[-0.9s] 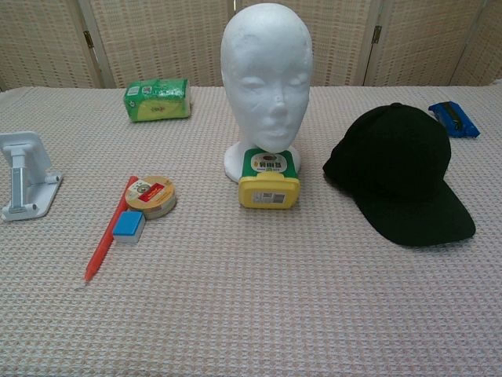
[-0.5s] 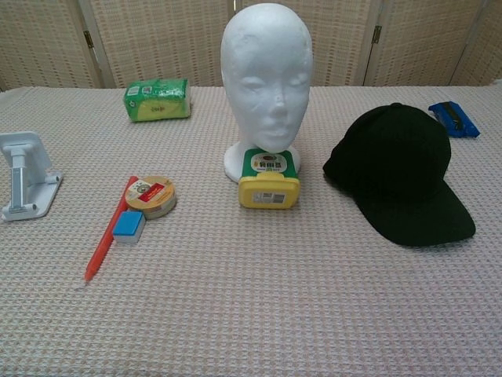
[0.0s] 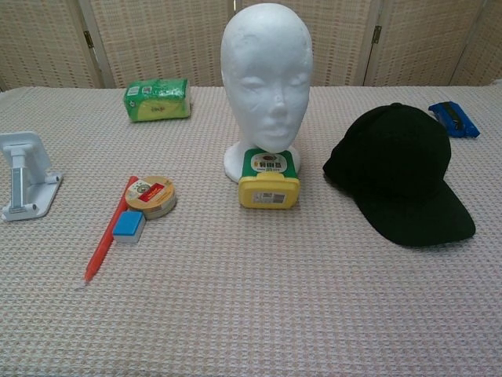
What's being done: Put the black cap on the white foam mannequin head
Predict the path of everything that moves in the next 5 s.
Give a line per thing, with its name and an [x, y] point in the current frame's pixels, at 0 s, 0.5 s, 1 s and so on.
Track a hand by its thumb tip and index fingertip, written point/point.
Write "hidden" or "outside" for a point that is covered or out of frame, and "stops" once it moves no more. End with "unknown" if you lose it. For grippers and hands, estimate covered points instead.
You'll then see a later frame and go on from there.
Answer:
black baseball cap: [399, 174] [399, 174] [399, 174] [399, 174] [399, 174] [395, 169] [416, 119] [416, 39] [369, 0] [316, 0] [279, 5]
five-fingered robot hand: outside outside [481, 270]/[455, 194] [456, 254]/[439, 191] [443, 244]/[434, 188] [442, 220]/[437, 192] [467, 138]/[463, 110] [475, 24]/[469, 0] outside outside [314, 9]/[304, 0]

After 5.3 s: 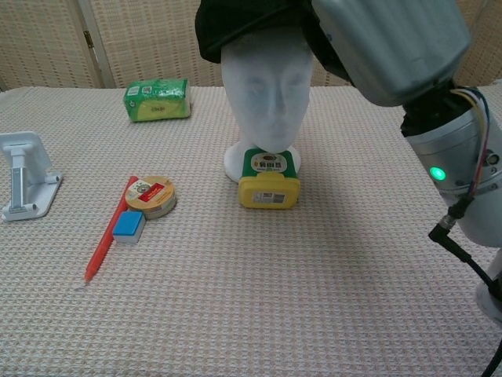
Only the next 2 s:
black baseball cap: [271, 12] [271, 35] [272, 50] stops
five-fingered robot hand: [303, 24]/[290, 0] [302, 50]/[285, 17] [314, 95]/[280, 8] [405, 123]/[399, 1] outside

